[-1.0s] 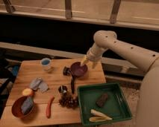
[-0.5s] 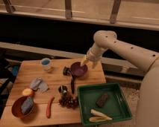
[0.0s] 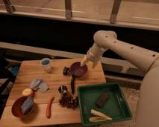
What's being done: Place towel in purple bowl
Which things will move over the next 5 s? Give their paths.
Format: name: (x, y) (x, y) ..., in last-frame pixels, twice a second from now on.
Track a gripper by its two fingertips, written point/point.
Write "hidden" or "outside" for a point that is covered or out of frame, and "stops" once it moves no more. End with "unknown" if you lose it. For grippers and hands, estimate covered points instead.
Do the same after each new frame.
robot's right gripper: (82, 65)/(94, 67) (82, 65)/(94, 67) (82, 65)/(94, 67) (77, 65)/(89, 66) (59, 65)/(72, 65) (59, 65)/(71, 65) (50, 72)/(63, 71) (38, 75)/(51, 74) (35, 76)/(48, 74) (32, 78)/(45, 75) (31, 81)/(44, 78)

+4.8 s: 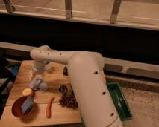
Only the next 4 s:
light blue-gray towel: (39, 85) (39, 85) (38, 87) (43, 79) (48, 71) (61, 64) (68, 61) (73, 64) (78, 67)
robot's right gripper: (31, 80)/(44, 77) (31, 83)/(43, 80) (33, 84)/(38, 82) (36, 79)/(37, 79) (42, 68)/(43, 68) (62, 57)/(63, 57) (68, 54)/(69, 54) (73, 57)/(74, 57) (77, 58)/(83, 61)

